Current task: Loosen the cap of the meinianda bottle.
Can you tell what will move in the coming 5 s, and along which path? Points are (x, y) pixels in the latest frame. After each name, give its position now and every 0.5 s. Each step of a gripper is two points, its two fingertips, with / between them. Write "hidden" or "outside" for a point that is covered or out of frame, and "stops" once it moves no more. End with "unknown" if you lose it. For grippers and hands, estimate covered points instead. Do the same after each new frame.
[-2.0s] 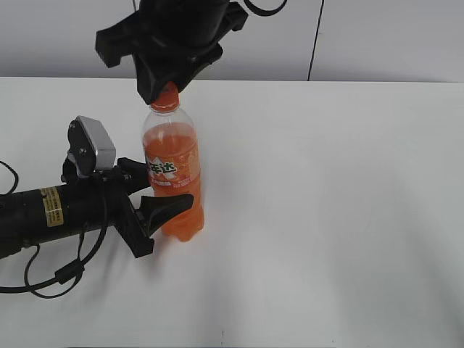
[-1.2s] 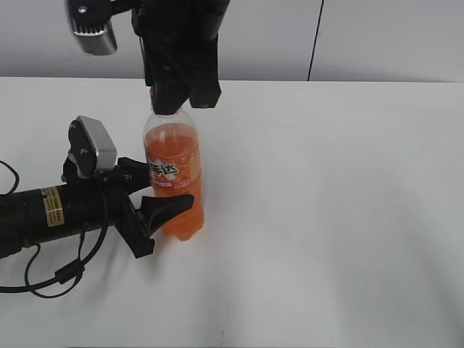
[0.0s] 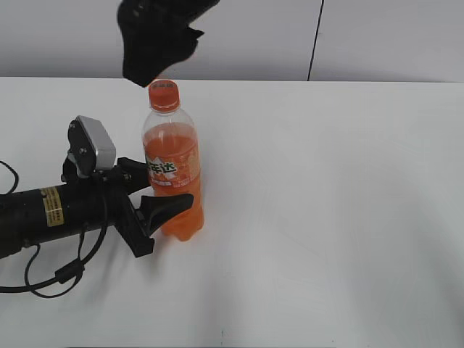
robot's right gripper: (137, 74)/(159, 38) (143, 70)/(191, 61) (155, 94)/(179, 89) (146, 102)/(165, 90) (149, 111)/(149, 90) (165, 108)/(158, 87) (170, 105)/(158, 71) (135, 75)/(157, 45) (142, 62)/(187, 55) (143, 92)/(185, 84) (152, 96)/(175, 90)

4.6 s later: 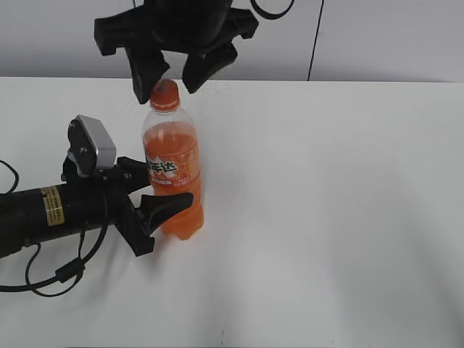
orange bottle cap: (164, 94) (164, 93) (163, 92) (159, 71) (154, 44) (175, 22) hidden hidden (381, 141) (372, 159) (363, 175)
robot's right gripper: (143, 95)/(185, 87) (153, 96)/(175, 90) (162, 101)/(165, 81) (166, 98)/(160, 78) (155, 56)/(155, 33) (179, 15)/(203, 9) outside (393, 34)/(414, 33) (377, 114)/(396, 113) (362, 160)/(379, 159) (355, 169)/(372, 168)

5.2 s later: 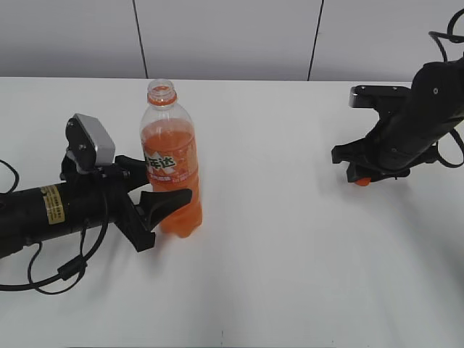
orange bottle cap: (362, 178) (359, 184) (356, 187) stops
robot's left gripper: (176, 172)/(189, 191) (174, 170)/(188, 188) (174, 170)/(188, 188) (166, 173)/(184, 197) (120, 180)/(138, 202) (16, 110)/(51, 120) outside outside outside outside outside
robot's right gripper: (354, 176)/(370, 176) (353, 177)/(369, 177) (345, 177)/(377, 176) (349, 147)/(386, 147) (361, 104)/(401, 103) (367, 68)/(408, 66) (385, 15)/(430, 9) (459, 33)/outside outside outside outside

